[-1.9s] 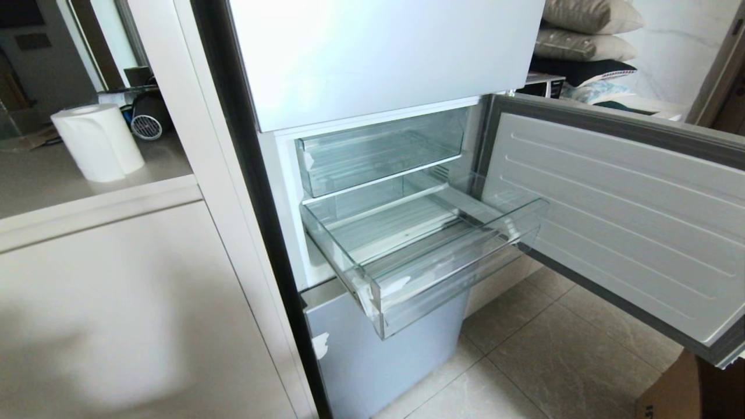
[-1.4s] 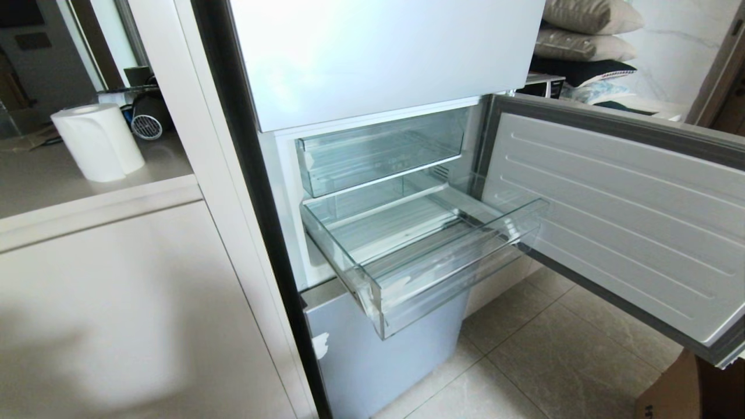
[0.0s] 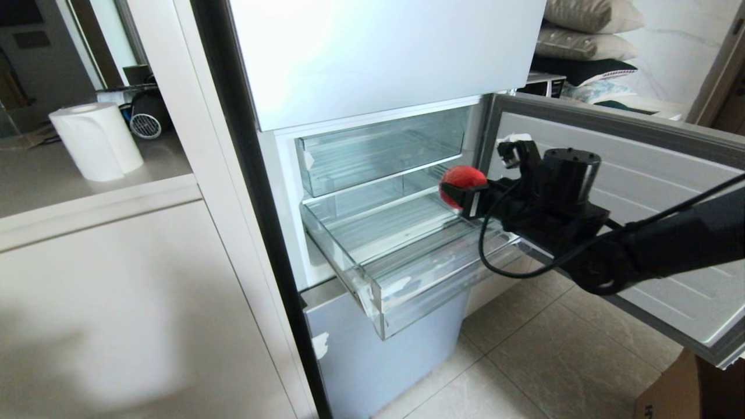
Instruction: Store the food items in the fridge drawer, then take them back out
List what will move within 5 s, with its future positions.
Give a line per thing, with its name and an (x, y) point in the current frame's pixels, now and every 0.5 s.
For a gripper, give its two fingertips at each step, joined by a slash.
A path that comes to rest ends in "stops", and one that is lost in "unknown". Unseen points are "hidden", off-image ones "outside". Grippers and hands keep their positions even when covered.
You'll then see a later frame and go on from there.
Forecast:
red apple: (464, 190) (443, 190) (431, 194) (433, 201) (434, 215) (435, 231) stops
robot's right gripper: (432, 169)/(462, 165) (402, 175)/(430, 169) (402, 179)/(427, 174) (408, 182)/(432, 177) (407, 189)/(434, 184) (406, 186)/(439, 180) (439, 156)/(450, 154) (534, 162)/(535, 162) (733, 228)/(735, 228) outside outside

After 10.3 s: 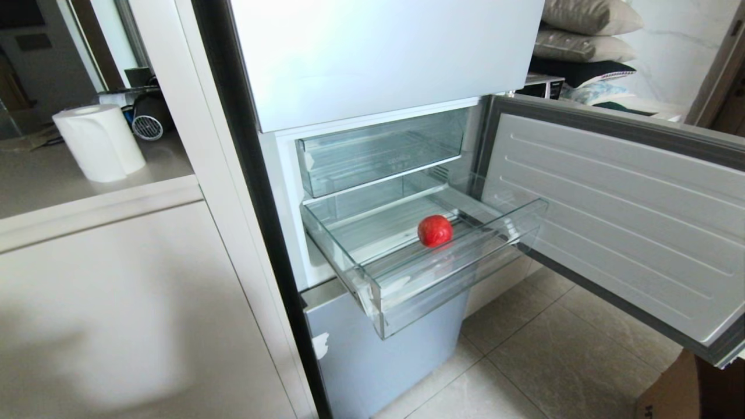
orange tangerine: hidden hidden hidden (494, 210) (464, 210) (434, 210) (412, 211) (398, 224) (375, 239) stops
robot's right gripper: outside (691, 305)/(722, 311) (567, 248)/(593, 250) (457, 192)/(482, 193) (399, 183)/(421, 182) (389, 191)/(409, 190) (385, 201)/(405, 200) (380, 204)/(407, 202) (382, 186)/(409, 185) (426, 205)/(427, 205) (489, 280)/(490, 280)

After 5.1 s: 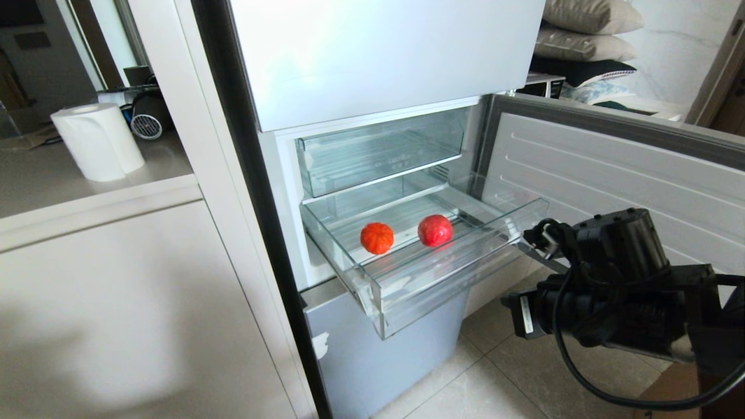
red apple: (435, 232) (435, 231) (432, 229) (400, 207) (380, 191) stops
orange tangerine: (377, 239) (377, 238) (372, 235) (349, 212) (333, 197) stops
clear plastic fridge drawer: (419, 247) (419, 246) (414, 242) (394, 223) (380, 208) stops
robot's right gripper: (490, 284)/(491, 284) (461, 286)/(461, 285) (432, 268)/(433, 268) (401, 228)/(402, 228) (395, 238)/(396, 238) (382, 220)/(383, 220) (379, 233)/(380, 233) (398, 244)/(399, 244) (537, 216)/(539, 216) (723, 295)/(724, 295) outside

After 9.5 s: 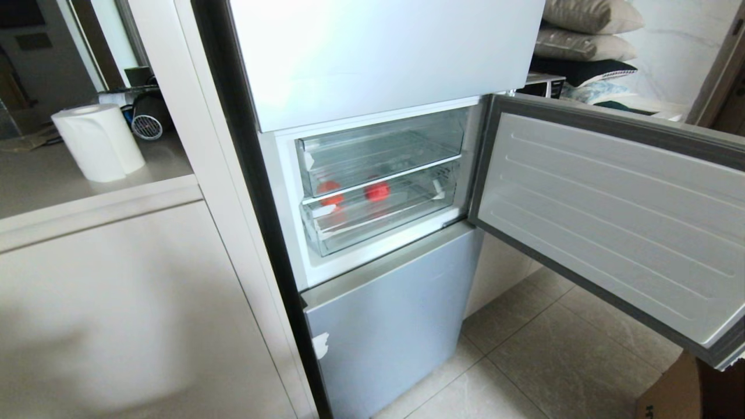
silver fridge door: (622, 214) (622, 225) (620, 236) (617, 245) (604, 253) (550, 253) (460, 236) (414, 218) (404, 207) (394, 197) (391, 193)
robot's right gripper: outside outside outside outside (664, 217)/(664, 218) (563, 207)/(563, 208) (461, 195)/(462, 195) (443, 200)/(444, 200) (405, 191)/(406, 192) (370, 192)/(371, 192) (406, 241)/(407, 241)

